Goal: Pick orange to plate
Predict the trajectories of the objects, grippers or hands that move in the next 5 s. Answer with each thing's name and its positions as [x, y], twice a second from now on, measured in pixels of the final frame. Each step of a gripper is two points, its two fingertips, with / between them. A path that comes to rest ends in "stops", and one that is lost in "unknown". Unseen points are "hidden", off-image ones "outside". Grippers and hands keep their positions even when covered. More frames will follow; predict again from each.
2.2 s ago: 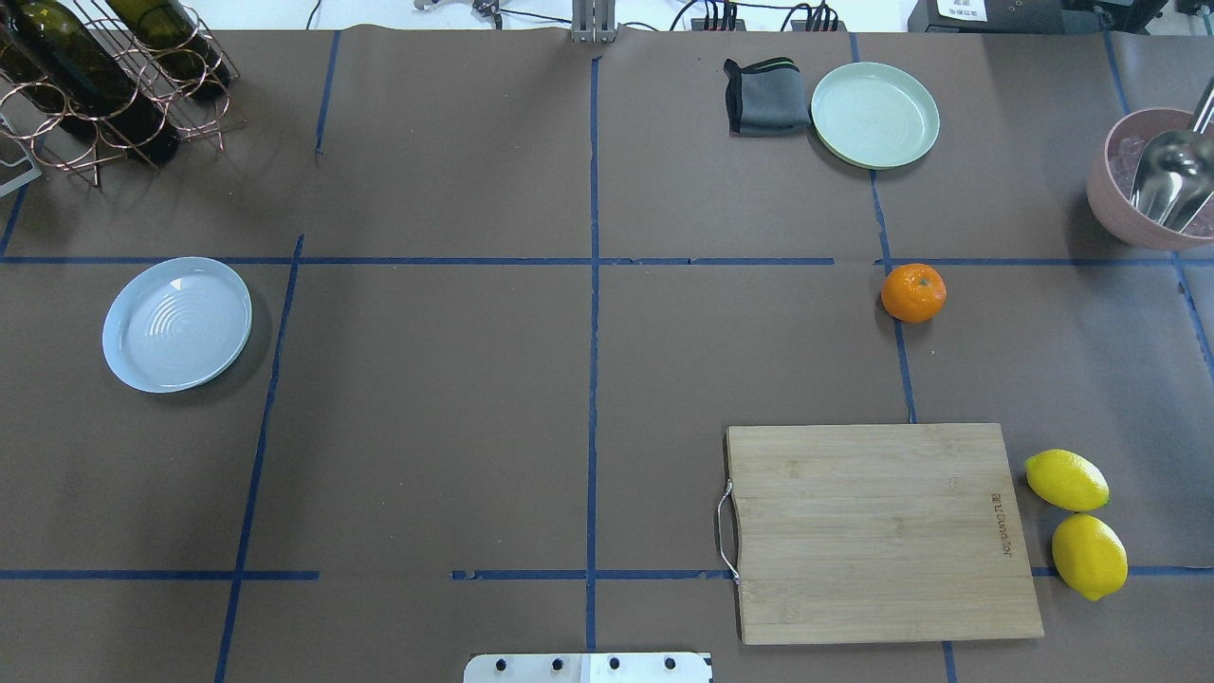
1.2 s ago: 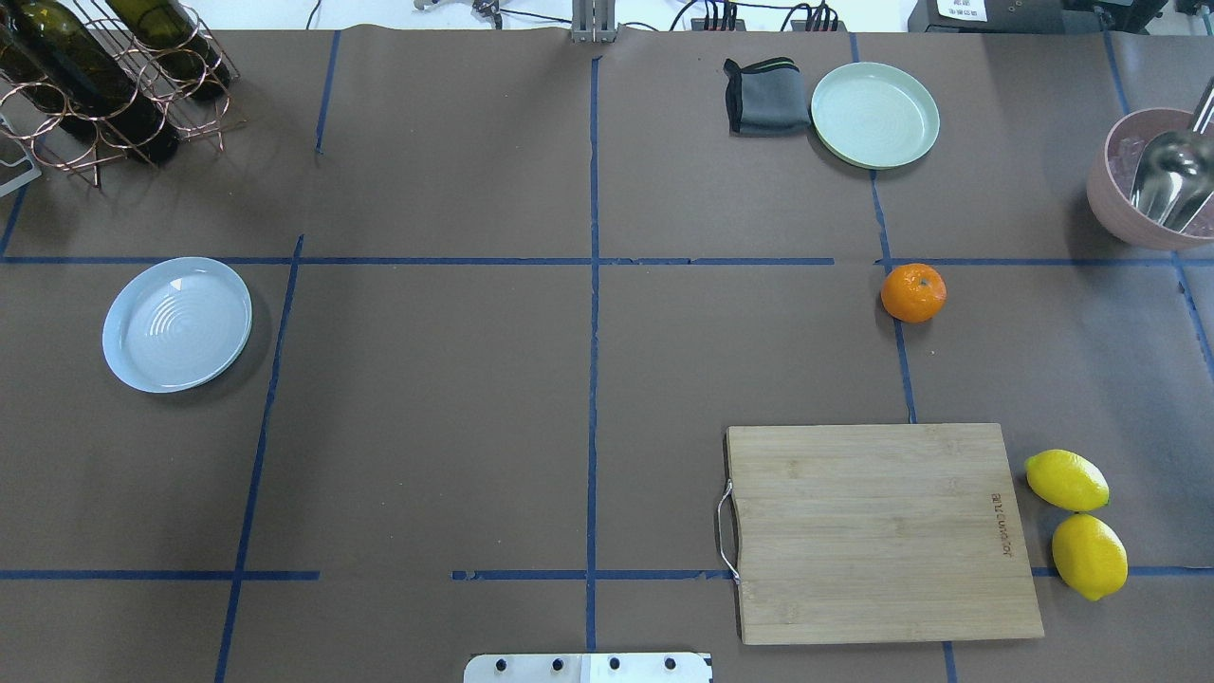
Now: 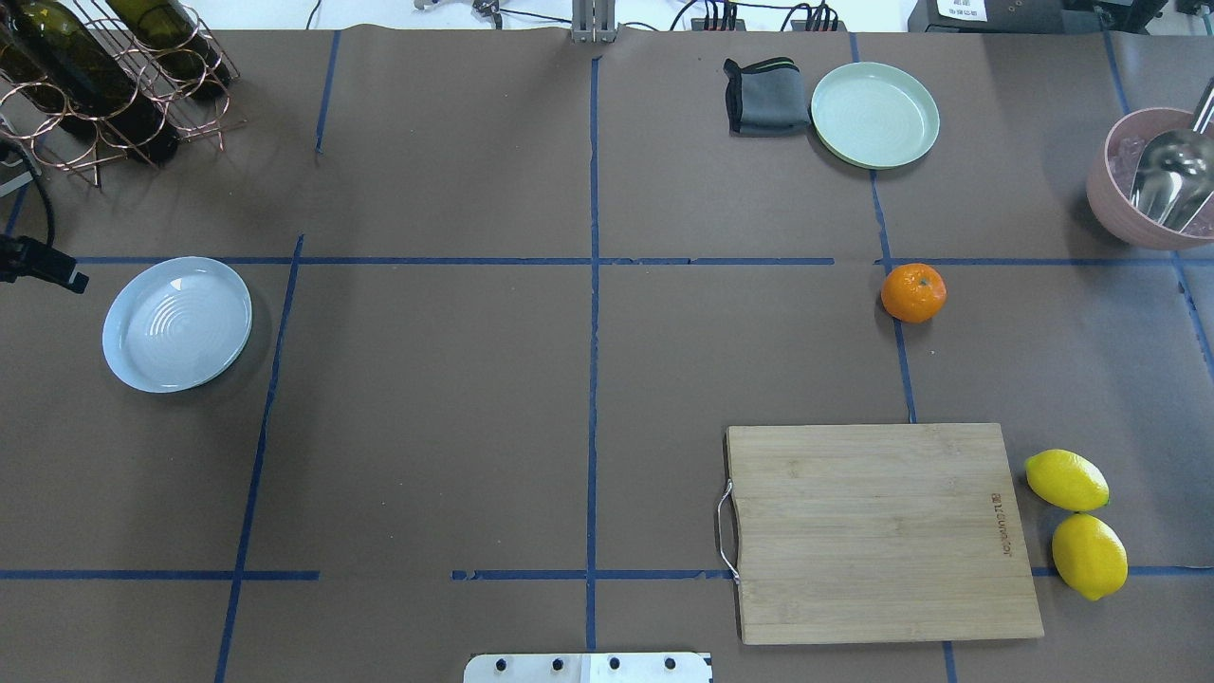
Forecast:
light blue plate: [176, 324] [176, 324] [176, 324] [176, 324] [177, 328] [194, 336] [308, 302] [448, 330] [585, 368] [590, 371] [596, 373]
robot's left gripper: [36, 272]/[98, 283] [72, 295]/[127, 306] [78, 307]/[126, 317] [83, 312]/[130, 323] [96, 322]/[136, 332] [135, 324]/[139, 325] [238, 299]/[240, 299] [436, 337]/[438, 337] [514, 372]/[516, 372] [522, 374]/[526, 374] [506, 362]/[548, 357]
robot's right gripper: outside outside outside outside outside outside outside [1189, 275]/outside [1154, 276]/outside [1070, 271]/[1131, 276] [949, 282]/[1014, 287]

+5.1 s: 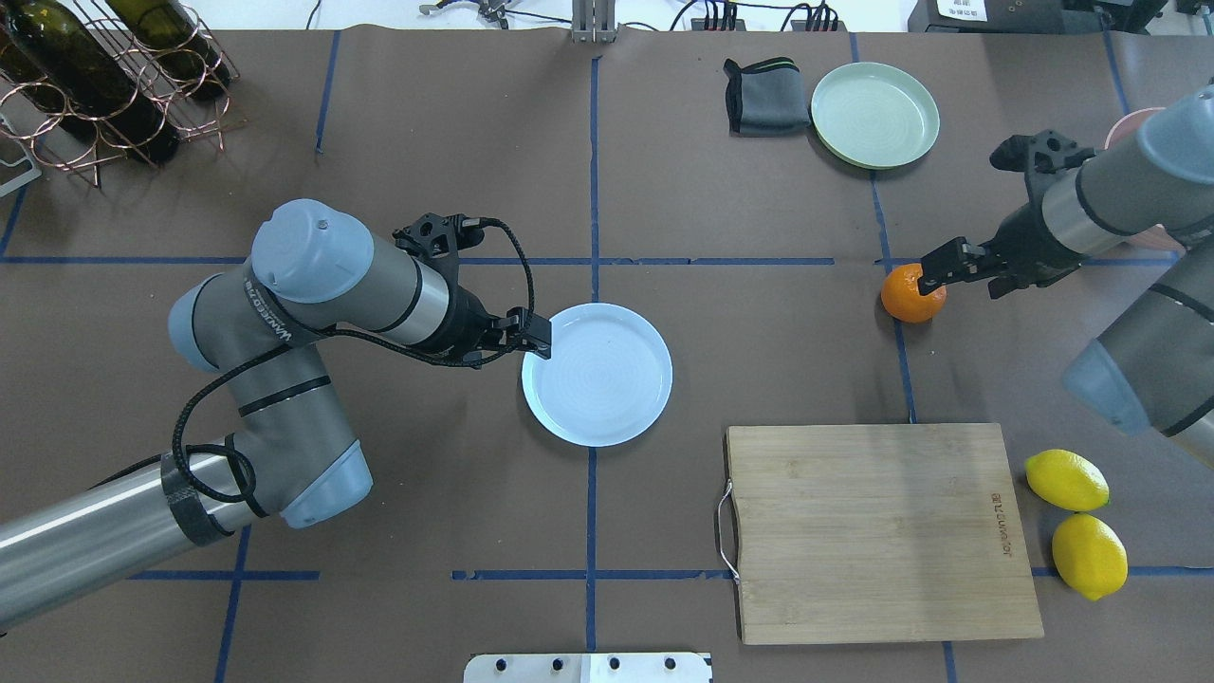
orange: [912, 292] [912, 292] [912, 292] [904, 289] [833, 282] [699, 308] [615, 346] [602, 362] stops
robot's left gripper: [491, 360]/[547, 353] [472, 357]/[535, 348] [470, 353]/[533, 344] [443, 341]/[507, 330] [341, 308]/[404, 305] [165, 259]/[227, 271] [89, 243]/[153, 261] [87, 243]/[151, 261] [87, 243]/[152, 261] [87, 243]/[151, 261] [49, 249]/[113, 273]
robot's right gripper: [926, 288]/[991, 291] [892, 290]/[958, 291] [880, 293]/[945, 293] [885, 297]/[937, 296] [818, 274]/[870, 281] [654, 302]/[708, 318] [583, 339]/[637, 354] [577, 361]/[631, 374] [575, 361]/[628, 374] [568, 350]/[635, 367] [707, 285]/[777, 310]

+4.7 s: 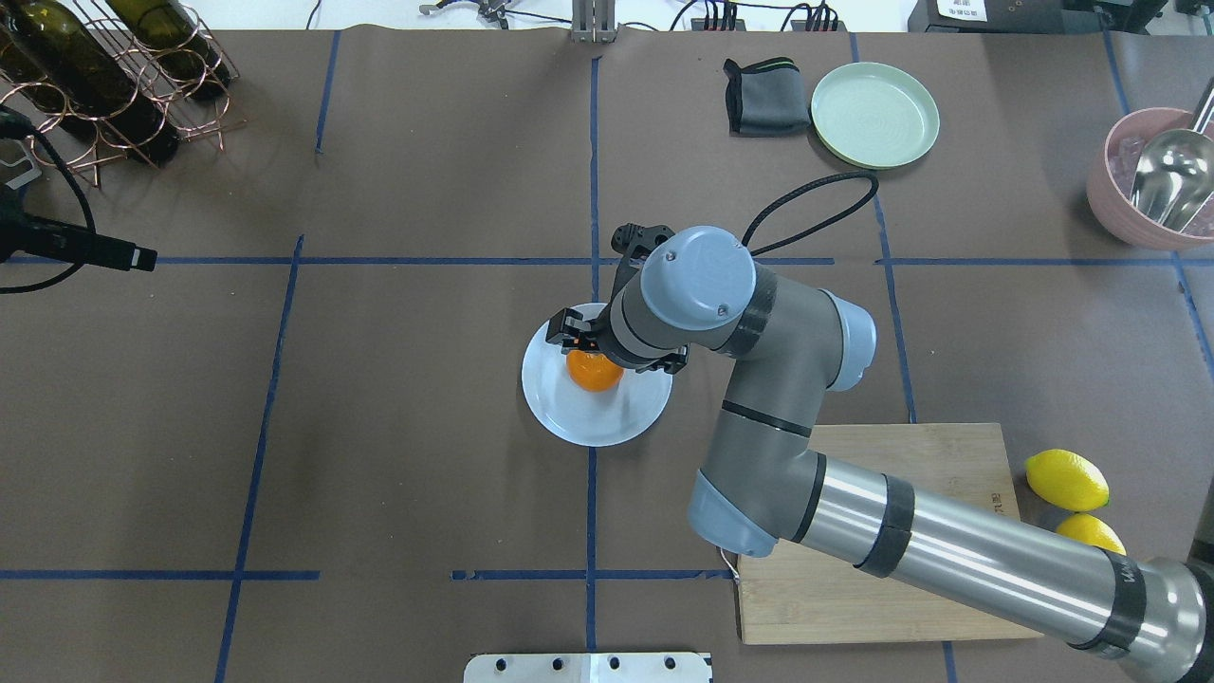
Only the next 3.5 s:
robot's left gripper: [84, 243]/[148, 262] [5, 255]/[67, 285] outside outside outside outside outside outside
robot's right gripper: [591, 337]/[660, 356] [829, 247]/[897, 271] [1073, 238]/[1139, 238] outside outside outside stops

